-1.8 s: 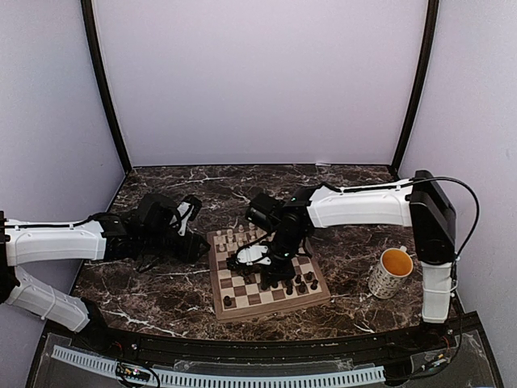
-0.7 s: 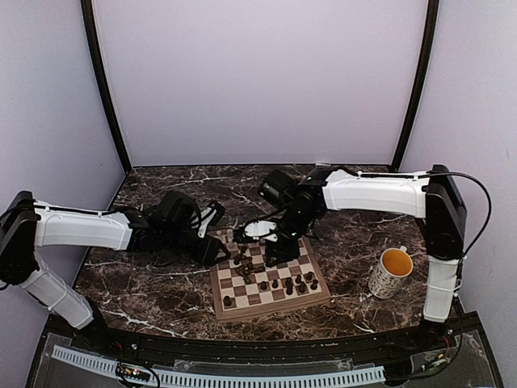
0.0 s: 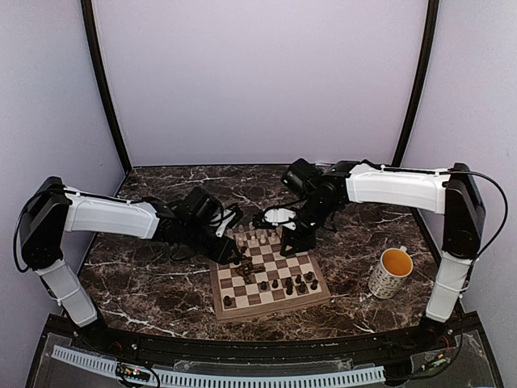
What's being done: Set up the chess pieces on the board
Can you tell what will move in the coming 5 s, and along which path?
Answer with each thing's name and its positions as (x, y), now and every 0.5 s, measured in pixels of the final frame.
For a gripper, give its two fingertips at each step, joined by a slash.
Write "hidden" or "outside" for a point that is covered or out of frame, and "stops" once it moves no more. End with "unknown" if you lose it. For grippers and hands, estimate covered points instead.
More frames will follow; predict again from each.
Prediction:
black pawn: (237, 260) (236, 260) (234, 260) (241, 269) (251, 282) (251, 286) stops
robot's left gripper: (231, 254)/(240, 258) (234, 255)/(238, 257) (234, 256)/(236, 257) (231, 247)/(234, 249) (249, 278)/(251, 280) (251, 282)/(252, 285) (249, 283)/(251, 286) (250, 282)/(253, 287) (250, 269)/(255, 279) (234, 246)/(241, 251) (231, 251)/(237, 256)
robot's right gripper: (283, 254)/(283, 245) (284, 255)/(284, 246) (284, 255)/(284, 246) (282, 254)/(283, 245) (283, 253)/(284, 244) (289, 249)/(290, 240) (291, 245)/(292, 235) stops

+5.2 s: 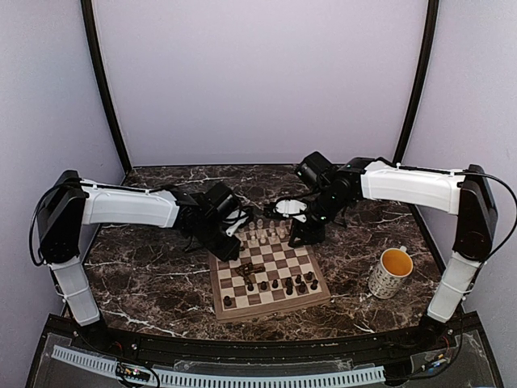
black pawn: (241, 250) (241, 250) (241, 251) (243, 253) (245, 255) (248, 254) (249, 254) (249, 254) (238, 261) (234, 265) (233, 264)
robot's left gripper: (230, 251)/(236, 256) (232, 252)/(237, 256) (231, 245)/(239, 251) (231, 247)/(240, 254) (235, 250)/(245, 257) (237, 250)/(245, 255) (243, 244)/(250, 248) (243, 248)/(249, 250) (237, 256)/(243, 258) stops

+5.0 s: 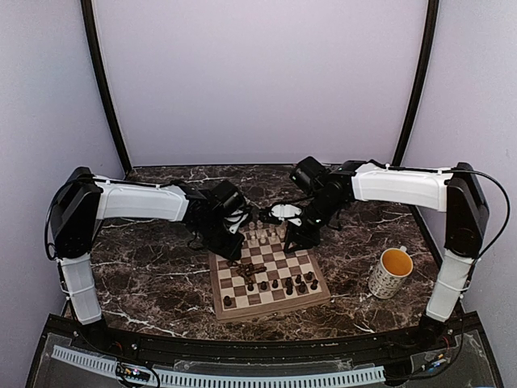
black pawn: (233, 264) (245, 245) (253, 237) (258, 223) (260, 220) (261, 219) stops
robot's left gripper: (235, 257)/(239, 258) (245, 242)/(248, 244) (254, 234)/(257, 236) (256, 212)/(257, 214) (256, 210)/(258, 212) stops
robot's right gripper: (286, 251)/(287, 242) (286, 247)/(287, 238) (279, 241)/(280, 231) (280, 223)/(281, 215) (276, 223)/(271, 224) (271, 219)/(267, 221) (271, 217)/(266, 220) (270, 217)/(266, 220) stops

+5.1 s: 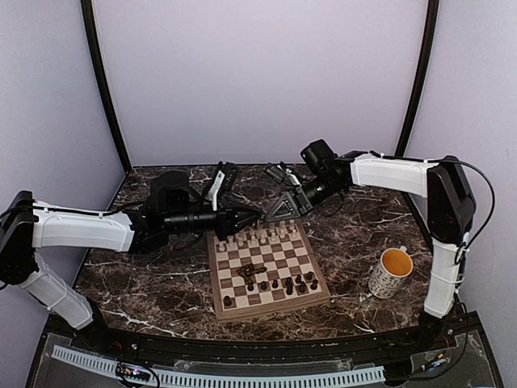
black pawn: (264, 220) (253, 250) (238, 276) (237, 287) stops
tall black chess piece: (246, 268) (246, 268) hidden hidden hidden hidden (246, 268) (246, 268) (248, 260) (252, 248) (253, 241)
robot's left gripper: (258, 212)/(260, 214) (207, 168)/(210, 170) (190, 171)/(194, 172) (190, 170)/(194, 172) (190, 172)/(194, 173) (191, 173)/(195, 174) (213, 189)/(215, 191) (242, 212)/(243, 216) (256, 224)/(256, 227) (259, 237)/(258, 239) (258, 228)/(256, 230)
robot's right gripper: (267, 220)/(267, 220) (255, 257)/(256, 254) (237, 278)/(237, 275) (240, 286)/(240, 283) (242, 290)/(241, 287) (241, 294)/(239, 284) (252, 261)/(250, 248) (275, 212)/(276, 202) (266, 218)/(263, 205) (266, 240)/(260, 224) (263, 243)/(257, 226)

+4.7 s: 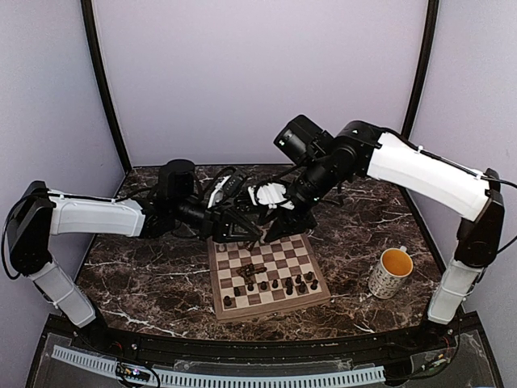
tall black chess piece: (253, 243) (253, 240) (253, 237) (252, 237) (255, 240) (259, 256) (268, 281) (277, 292) stops
robot's left gripper: (259, 235)/(257, 237) (258, 229)/(256, 230) (259, 230)/(257, 231) (258, 229)/(256, 230) (256, 222)/(251, 223) (225, 196)/(230, 198) (208, 191)/(219, 193) stops
robot's right gripper: (266, 242)/(260, 225) (263, 241)/(258, 224) (263, 235)/(258, 218) (260, 231)/(258, 224) (261, 234)/(260, 230) (266, 244)/(265, 240) (270, 279)/(268, 275) (277, 285)/(276, 282) (281, 286)/(279, 283) (284, 290)/(280, 283) (284, 292)/(278, 279)

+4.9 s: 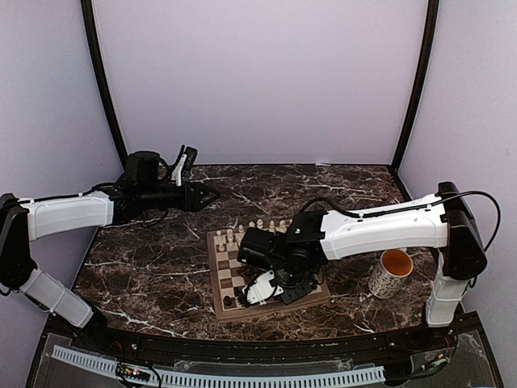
black pawn: (250, 268) (250, 268) (250, 268) (250, 268) (251, 267) (251, 267) (254, 262) (237, 271) (227, 278) (226, 285) (228, 290)
robot's left gripper: (208, 193)/(219, 195) (225, 198)/(236, 205) (214, 225)/(226, 232) (178, 207)/(193, 210) (181, 209)/(195, 212) stops
robot's right gripper: (285, 293)/(279, 281) (287, 242)/(285, 228) (270, 249)/(270, 238) (252, 265)/(252, 255) (251, 268)/(251, 259) (252, 266)/(252, 260) (254, 262)/(254, 259) (241, 266)/(241, 263) (230, 281)/(230, 277) (228, 289)/(227, 285) (228, 292)/(228, 288)

